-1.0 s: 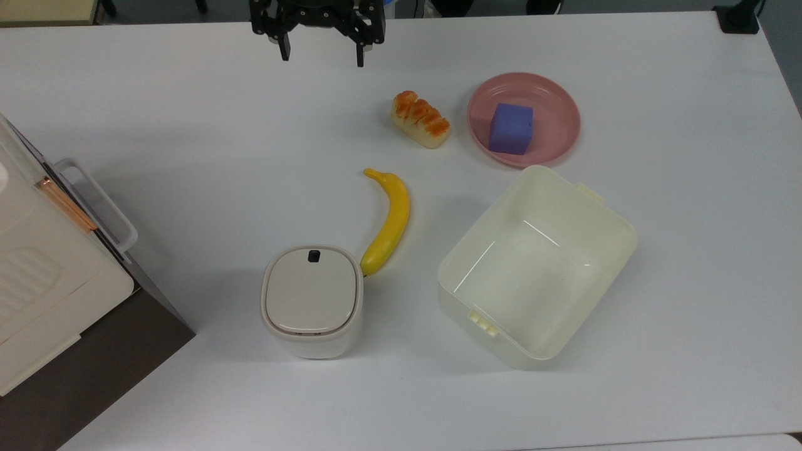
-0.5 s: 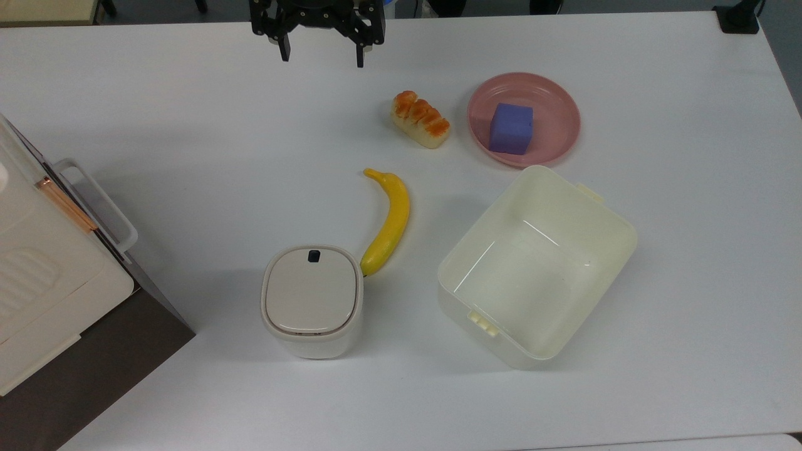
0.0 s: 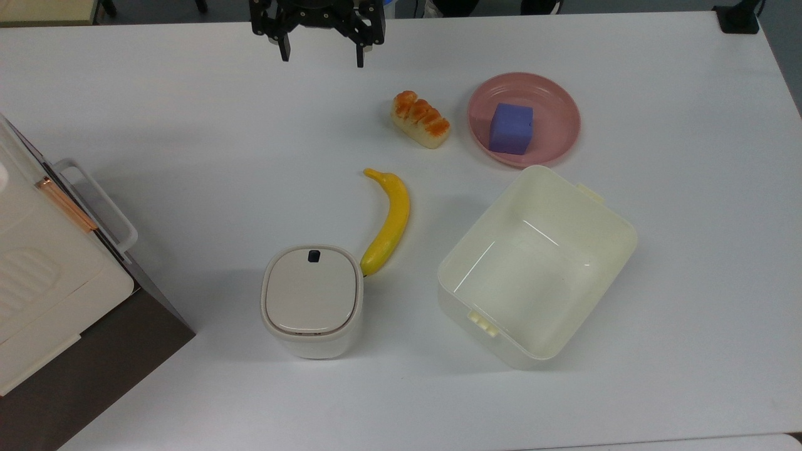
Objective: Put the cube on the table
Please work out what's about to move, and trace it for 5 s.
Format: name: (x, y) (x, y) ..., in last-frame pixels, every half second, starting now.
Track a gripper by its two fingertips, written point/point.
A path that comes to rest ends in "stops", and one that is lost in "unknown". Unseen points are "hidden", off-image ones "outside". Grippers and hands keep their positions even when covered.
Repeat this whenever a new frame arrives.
purple cube: (511, 129) (511, 129) (511, 129) (511, 129) (511, 129) (511, 129) (512, 127) (499, 118) (391, 135) (314, 166) (283, 198)
gripper: (288, 56)/(357, 63) (318, 62)/(387, 66) (387, 70)/(451, 66) (445, 78)/(503, 71) (484, 94)/(539, 95) (490, 110)/(541, 115) (497, 120)/(534, 123) (493, 105)/(525, 106) (379, 129)/(413, 130) (304, 134)/(354, 138) (270, 132)/(329, 139)

